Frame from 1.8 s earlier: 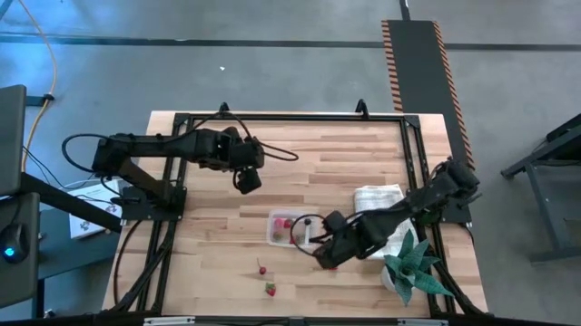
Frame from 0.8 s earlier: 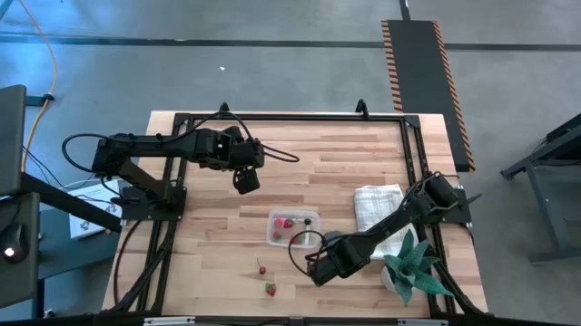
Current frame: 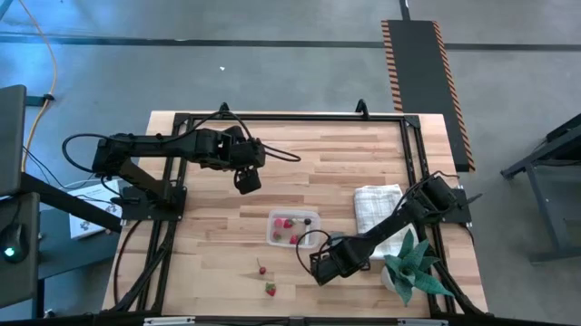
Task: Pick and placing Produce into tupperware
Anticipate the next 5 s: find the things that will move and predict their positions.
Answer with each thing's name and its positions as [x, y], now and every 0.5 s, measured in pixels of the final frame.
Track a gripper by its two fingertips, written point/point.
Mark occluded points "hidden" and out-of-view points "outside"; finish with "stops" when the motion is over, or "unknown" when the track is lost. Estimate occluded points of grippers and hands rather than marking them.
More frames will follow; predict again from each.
robot's right gripper: [332, 268]/[340, 268] [331, 267]/[336, 266] [328, 263]/[328, 263] [325, 254]/[331, 253] [321, 255]/[330, 253] [319, 256]/[328, 254] [321, 255]/[329, 254] [323, 257]/[325, 256] [315, 239]/[316, 239] [306, 225]/[311, 222] [304, 227]/[310, 222]

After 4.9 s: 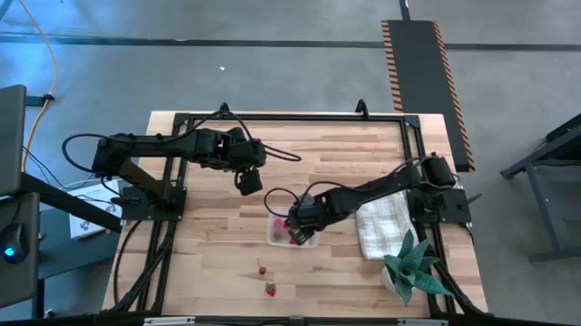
robot's left gripper: [252, 155]/[257, 171] [247, 186]/[254, 200] [247, 228]/[258, 237] [244, 256]/[254, 266] [252, 253]/[264, 258] [254, 261]/[264, 265] [254, 260]/[255, 261] [255, 258]/[255, 258] [268, 231]/[268, 231] [296, 213]/[296, 213] [298, 223]/[298, 223]
robot's right gripper: [304, 228]/[309, 224] [325, 209]/[330, 203] [335, 180]/[340, 173] [338, 169]/[342, 162] [338, 169]/[342, 162] [340, 170]/[344, 162] [342, 170]/[345, 162] [342, 170]/[346, 163] [342, 170]/[346, 163] [346, 164]/[351, 157] [348, 160]/[353, 154]

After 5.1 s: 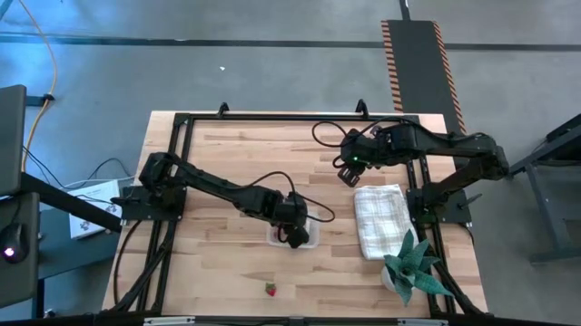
robot's left gripper: [297, 223]/[297, 223] [288, 225]/[292, 234] [272, 250]/[279, 260] [262, 268]/[272, 275] [260, 277]/[270, 284] [262, 279]/[271, 286] [262, 283]/[271, 291] [266, 282]/[273, 288] [265, 285]/[269, 289] [257, 284]/[268, 294] [259, 284]/[267, 293]

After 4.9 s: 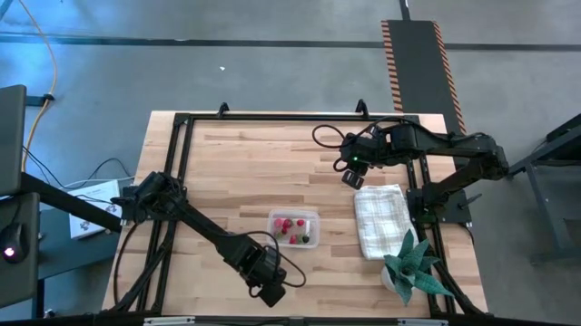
robot's left gripper: [258, 285]/[267, 295] [257, 286]/[265, 295] [259, 285]/[266, 294] [260, 286]/[266, 293] [263, 287]/[263, 288] [263, 258]/[263, 258] [292, 218]/[292, 218] [296, 222]/[296, 222] [297, 219]/[298, 224] [294, 189]/[296, 198] [266, 157]/[266, 158]
robot's right gripper: [349, 161]/[353, 154] [349, 161]/[353, 154] [349, 161]/[354, 154] [351, 162]/[355, 154] [351, 162]/[355, 154] [351, 162]/[355, 154] [350, 160]/[354, 153] [348, 158]/[353, 152] [347, 158]/[353, 152] [365, 142]/[367, 141] [393, 139]/[393, 139]

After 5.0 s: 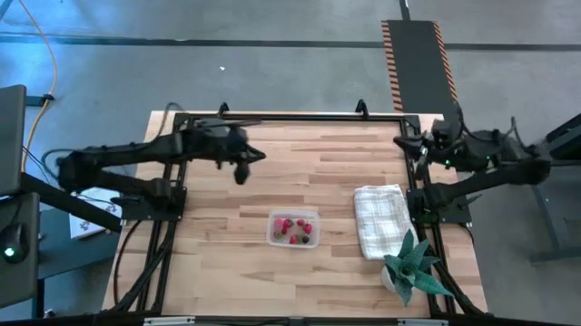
robot's left gripper: [266, 157]/[266, 158] [240, 154]/[240, 154] [229, 160]/[229, 160] [222, 155]/[222, 155] [219, 162]/[219, 162] [230, 173]/[230, 173] [237, 184]/[237, 184] [237, 185]/[237, 185] [237, 185]/[237, 185] [232, 180]/[232, 180] [229, 178]/[229, 178]
robot's right gripper: [393, 139]/[393, 139] [391, 152]/[391, 152] [379, 161]/[379, 161] [375, 168]/[375, 168] [376, 164]/[376, 164] [372, 164]/[372, 164] [367, 171]/[367, 171] [364, 176]/[364, 176] [363, 177]/[363, 177] [368, 173]/[368, 173] [368, 172]/[368, 172]

